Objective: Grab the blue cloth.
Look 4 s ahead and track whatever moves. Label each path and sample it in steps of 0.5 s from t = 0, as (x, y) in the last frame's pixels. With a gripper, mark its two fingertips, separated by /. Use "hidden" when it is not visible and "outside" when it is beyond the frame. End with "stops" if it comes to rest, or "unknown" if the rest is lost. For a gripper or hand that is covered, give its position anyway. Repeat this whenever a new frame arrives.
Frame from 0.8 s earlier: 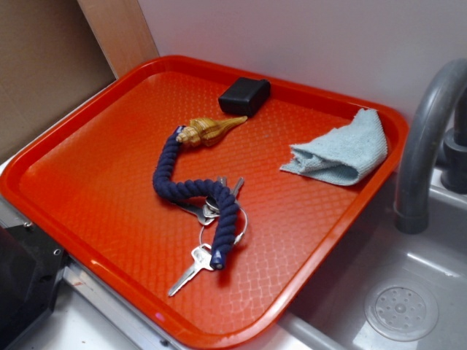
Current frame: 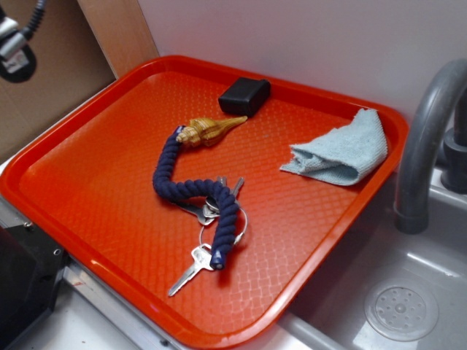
light blue cloth: (341, 152) (341, 152) (341, 152) (341, 152) (341, 152) (342, 151) (344, 143) (345, 133) (281, 135)
robot's right gripper: outside/(24, 61) outside/(26, 61) (143, 80)/(179, 108) (268, 105)/(295, 142) (289, 130)/(304, 170) (286, 153)/(292, 201) (322, 127)/(335, 171) (322, 121)/(335, 145) (293, 133)/(301, 146)

